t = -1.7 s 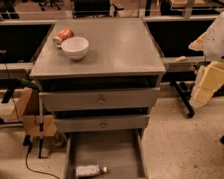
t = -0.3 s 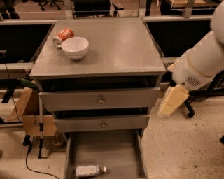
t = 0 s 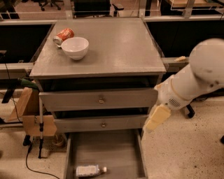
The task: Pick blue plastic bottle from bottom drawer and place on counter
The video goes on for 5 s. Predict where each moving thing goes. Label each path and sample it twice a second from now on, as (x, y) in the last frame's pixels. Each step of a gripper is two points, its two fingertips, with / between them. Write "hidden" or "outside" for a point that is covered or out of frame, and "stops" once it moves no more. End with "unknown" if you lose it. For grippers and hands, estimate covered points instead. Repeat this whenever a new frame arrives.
robot gripper with yellow fingers: (147, 130)/(155, 87) (134, 132)/(145, 94) (128, 134)/(139, 97) (123, 140)/(133, 103) (111, 151)/(121, 115) (100, 151)/(113, 115) (96, 151)/(110, 116) (95, 153)/(108, 118) (95, 160)/(104, 126) (92, 169)/(98, 137) (91, 176)/(97, 145)

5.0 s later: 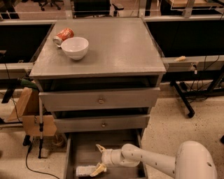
plastic bottle with blue and white label: (91, 171) (91, 171) (91, 171) (91, 171) (91, 171) (91, 171) (90, 171) (89, 169) (89, 165) (90, 163) (92, 163)
robot gripper with yellow fingers: (91, 176)/(97, 145) (91, 176)/(96, 146) (90, 176)/(97, 147) (90, 175)/(97, 148) (90, 175)/(98, 148) (91, 177)/(99, 148) (90, 178)/(97, 149) (88, 176)/(95, 151) (89, 172)/(94, 155) (90, 170)/(94, 157) (93, 170)/(97, 157)

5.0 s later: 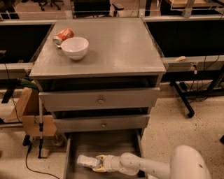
plastic bottle with blue and white label: (92, 163) (105, 158) (114, 153) (122, 148) (127, 145) (134, 143) (147, 142) (151, 137) (159, 133) (169, 118) (174, 84)
robot gripper with yellow fingers: (93, 170)/(97, 157) (106, 166)/(110, 153) (115, 162)/(119, 148) (123, 157)/(128, 143) (129, 154)/(133, 140) (135, 153)/(141, 139) (147, 154)/(156, 139) (150, 148)/(162, 134) (158, 145)/(170, 130) (166, 131)/(180, 115) (170, 99)/(186, 80)

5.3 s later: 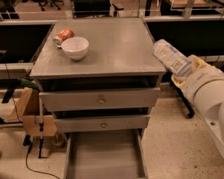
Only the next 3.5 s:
plastic bottle with blue and white label: (177, 62) (171, 58) (159, 44) (133, 42) (127, 38) (130, 34) (131, 30) (128, 33)
robot gripper with yellow fingers: (173, 78)/(191, 57) (168, 73)/(185, 52) (156, 62)/(171, 39) (133, 58)/(144, 36) (127, 53)/(137, 33) (129, 47)/(140, 30) (130, 42)/(141, 25) (129, 44)/(137, 27)

